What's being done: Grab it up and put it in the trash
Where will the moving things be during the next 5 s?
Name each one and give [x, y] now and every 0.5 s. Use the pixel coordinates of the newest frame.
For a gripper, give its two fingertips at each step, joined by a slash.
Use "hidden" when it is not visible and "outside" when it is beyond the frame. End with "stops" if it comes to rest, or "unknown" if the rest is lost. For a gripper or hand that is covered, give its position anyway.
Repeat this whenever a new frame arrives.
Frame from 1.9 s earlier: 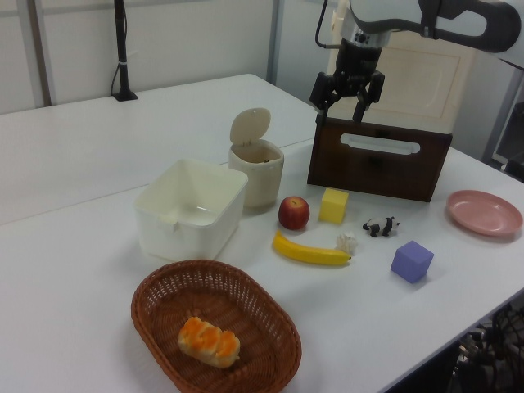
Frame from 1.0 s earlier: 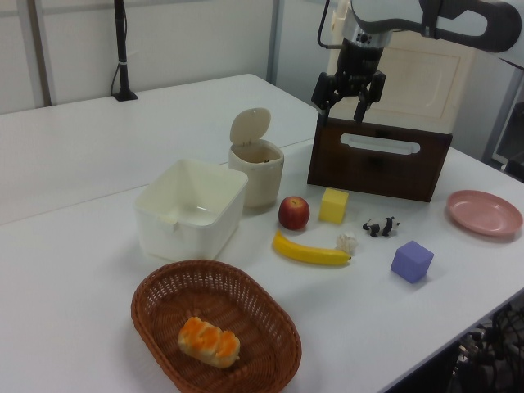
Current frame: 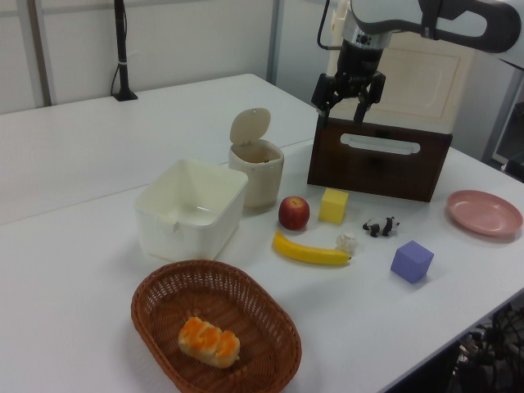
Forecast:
gripper: [356, 122]/[322, 126] [356, 125]/[323, 130] [360, 131]/[326, 136] [378, 134]/[343, 137] [391, 160]/[356, 160] [396, 180]/[361, 179] [384, 195]/[349, 196] [380, 213]/[345, 216] [373, 227]/[339, 231] [368, 235]/[335, 241] [359, 243]/[338, 247]

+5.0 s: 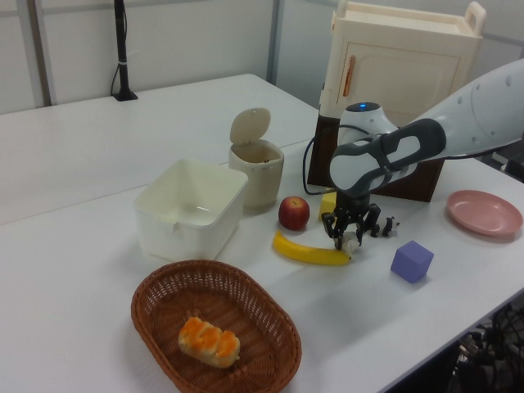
white crumpled paper ball: [348, 243] [345, 228] [333, 175] [316, 144] [294, 133] [281, 134] [272, 142] [268, 149] hidden hidden hidden
gripper: [359, 243]/[338, 247] [348, 236]/[341, 237] [334, 171]/[326, 171] [316, 144]/[308, 144] [294, 134]/[287, 134] [280, 132]/[273, 132] [273, 142]/[266, 143] [269, 149]/[260, 150] [281, 150]/[251, 156] [281, 134]/[250, 139] [306, 118]/[272, 124]

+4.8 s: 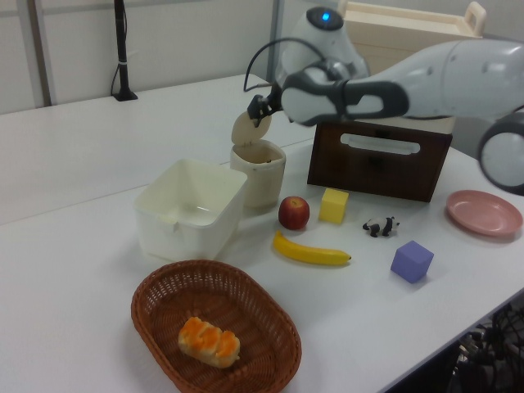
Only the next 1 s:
gripper: [290, 120]/[257, 124] [338, 119]/[303, 127] [368, 116]/[333, 120]

